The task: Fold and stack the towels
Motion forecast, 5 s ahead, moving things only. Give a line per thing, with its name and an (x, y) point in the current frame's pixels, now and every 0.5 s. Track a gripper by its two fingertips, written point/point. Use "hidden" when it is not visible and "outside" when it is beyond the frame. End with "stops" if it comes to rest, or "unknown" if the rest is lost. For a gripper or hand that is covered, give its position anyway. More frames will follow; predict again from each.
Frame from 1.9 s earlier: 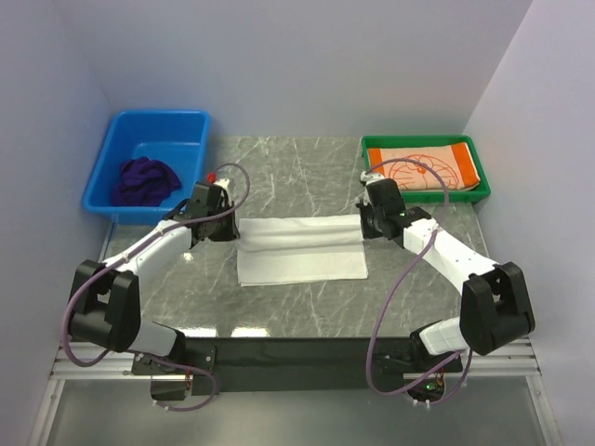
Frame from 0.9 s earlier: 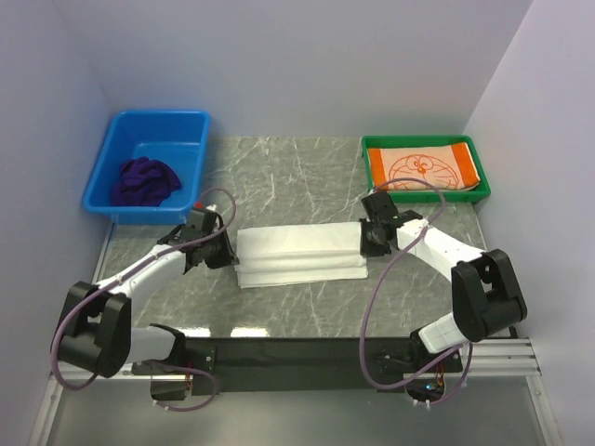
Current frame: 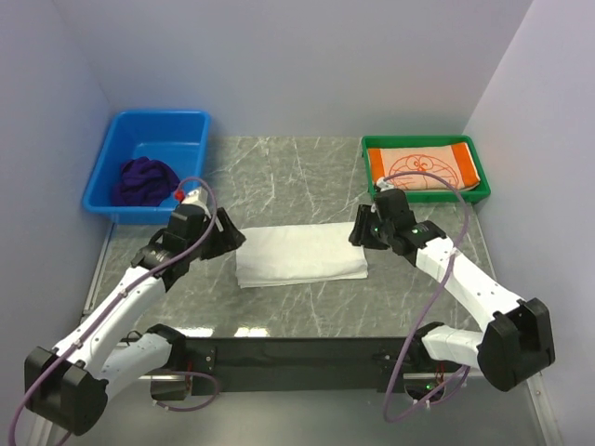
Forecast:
robot's left gripper: (224, 245)/(244, 238) (262, 262)/(262, 262) (248, 280)/(248, 280) (249, 255)/(254, 253) (242, 272)/(243, 271) (228, 259)/(235, 254) (226, 274)/(229, 272) (215, 258)/(226, 252) (269, 243)/(300, 245) (341, 267)/(362, 278) (345, 273)/(359, 282)
robot's right gripper: (350, 239)/(363, 240) (346, 261)/(354, 264) (356, 262)/(362, 266) (347, 221)/(353, 225) (350, 223)/(355, 228) (357, 218)/(363, 222) (341, 266)/(345, 268) (355, 260)/(360, 262) (381, 241)/(406, 252) (392, 249)/(416, 265) (390, 251)/(412, 268)

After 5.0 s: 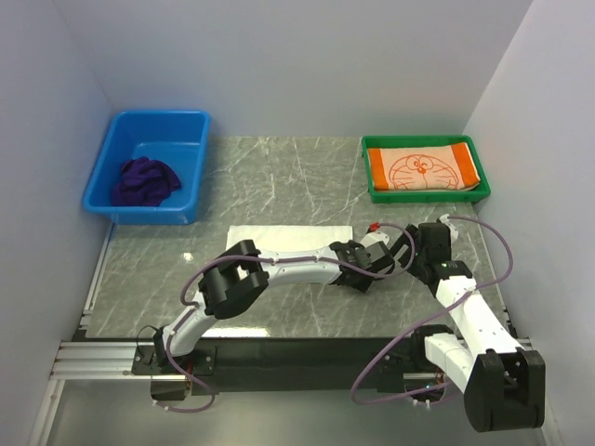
white towel: (291, 254) (291, 254) (287, 253) (287, 253) (287, 253) (299, 242) (331, 207) (364, 172) (388, 161) (399, 159) (410, 161)
robot's left gripper: (345, 272)/(360, 282) (351, 274)/(351, 274) (342, 270)/(342, 270) (342, 270)/(342, 270) (343, 270)/(343, 270) (322, 254)/(350, 263) (244, 223)/(275, 221) (211, 222)/(242, 218) (205, 226)/(236, 222) (206, 230)/(237, 226) (206, 231)/(237, 227)
robot's right gripper: (391, 252)/(413, 268) (377, 248)/(397, 264) (351, 245)/(365, 261) (331, 240)/(342, 255) (326, 250)/(329, 254) (340, 228)/(340, 228) (365, 167)/(365, 167) (404, 146)/(404, 146) (432, 147)/(432, 147) (445, 148)/(445, 148) (455, 142)/(455, 142)

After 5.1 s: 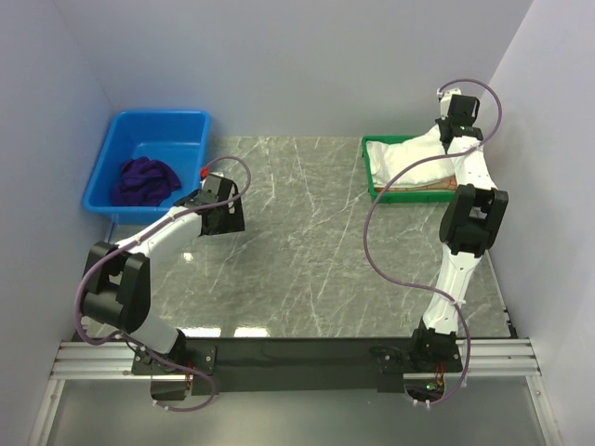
robot's left gripper: (206, 231)/(237, 228) (206, 232)/(237, 228) (207, 232)/(237, 228) (208, 231)/(238, 227) (204, 222)/(235, 217) (204, 220)/(235, 215) (204, 219)/(235, 214) (204, 219)/(235, 213) (201, 216)/(233, 210) (168, 176)/(198, 161) (135, 191)/(157, 175)
robot's right gripper: (458, 141)/(458, 141) (460, 145)/(460, 145) (454, 159)/(468, 154) (443, 147)/(448, 147) (382, 158)/(382, 158) (369, 170)/(369, 170) (376, 180)/(376, 180) (377, 189)/(377, 189) (379, 170)/(390, 176) (377, 195)/(402, 201) (360, 222)/(383, 224)

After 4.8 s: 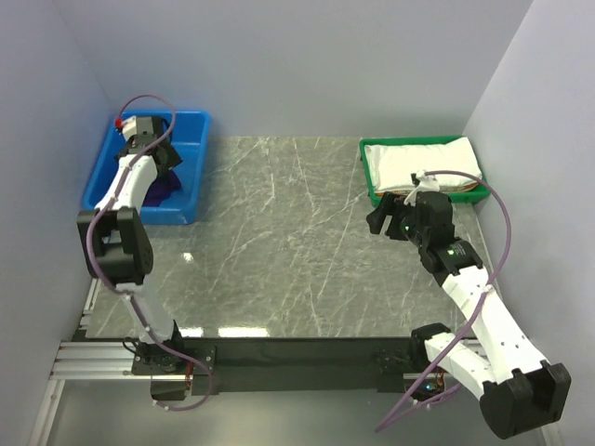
purple towel: (147, 182) (150, 178) (179, 129) (260, 151) (303, 215) (306, 217) (307, 218) (298, 206) (297, 202) (304, 215) (306, 215)
robot's left gripper: (143, 182)/(169, 165) (151, 184)/(151, 184) (151, 119)/(152, 118) (234, 117)/(242, 114) (248, 236)/(274, 234) (258, 231)/(280, 228) (266, 228)/(278, 227) (256, 204)/(256, 204) (248, 142)/(249, 142) (263, 172)/(282, 180) (236, 186)/(261, 180)
robot's right gripper: (368, 217)/(392, 220) (355, 225)/(378, 225) (354, 226)/(375, 225) (357, 227)/(379, 225) (341, 240)/(359, 238) (332, 221)/(349, 220) (336, 223)/(350, 223) (348, 226)/(348, 226) (353, 235)/(353, 235) (356, 245)/(356, 245) (356, 247)/(356, 247)

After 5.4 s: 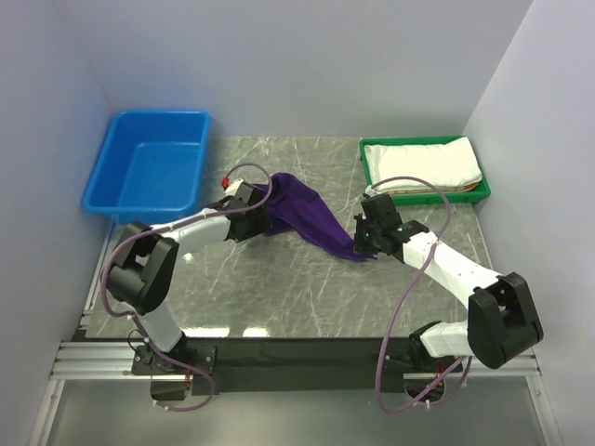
purple towel: (308, 215) (308, 215) (291, 211) (264, 214) (278, 223) (306, 231) (306, 231) (305, 231) (303, 227) (305, 224) (306, 222)
robot's left gripper: (249, 234)/(267, 227) (264, 229)/(266, 228) (225, 175)/(225, 175) (182, 100)/(182, 100) (260, 133)/(261, 133) (258, 133)/(285, 129) (239, 182)/(264, 175) (199, 202)/(229, 192) (184, 219)/(214, 210) stops
robot's right gripper: (354, 247)/(354, 247) (354, 249)/(354, 249) (371, 237)/(371, 237) (361, 248)/(361, 248) (363, 259)/(363, 259) (376, 241)/(392, 246) (311, 279)/(324, 271) (303, 282)/(310, 275) (316, 243)/(316, 243) (329, 243)/(339, 241) (310, 247)/(321, 244)

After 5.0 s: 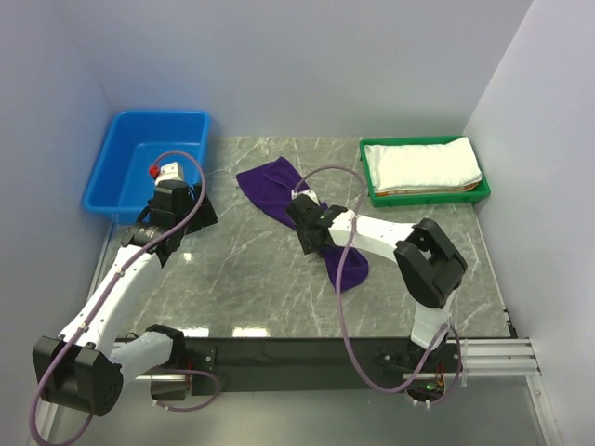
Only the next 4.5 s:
purple towel: (306, 222) (306, 222) (306, 222) (306, 226) (306, 230) (300, 246) (301, 247) stops
robot's left gripper: (183, 221)/(212, 211) (184, 221)/(212, 212) (184, 221)/(212, 212) (184, 221)/(212, 212) (184, 221)/(211, 211) (191, 224)/(218, 216) (240, 254)/(265, 249) (274, 248)/(289, 244) (274, 251)/(286, 248) (257, 251)/(270, 248)
robot's right gripper: (310, 248)/(320, 244) (316, 244)/(320, 243) (314, 246)/(318, 244) (318, 244)/(318, 244) (296, 245)/(296, 245) (256, 317)/(263, 306) (318, 283)/(330, 277) (326, 286)/(337, 282) (337, 291)/(338, 291) (361, 291)/(361, 291)

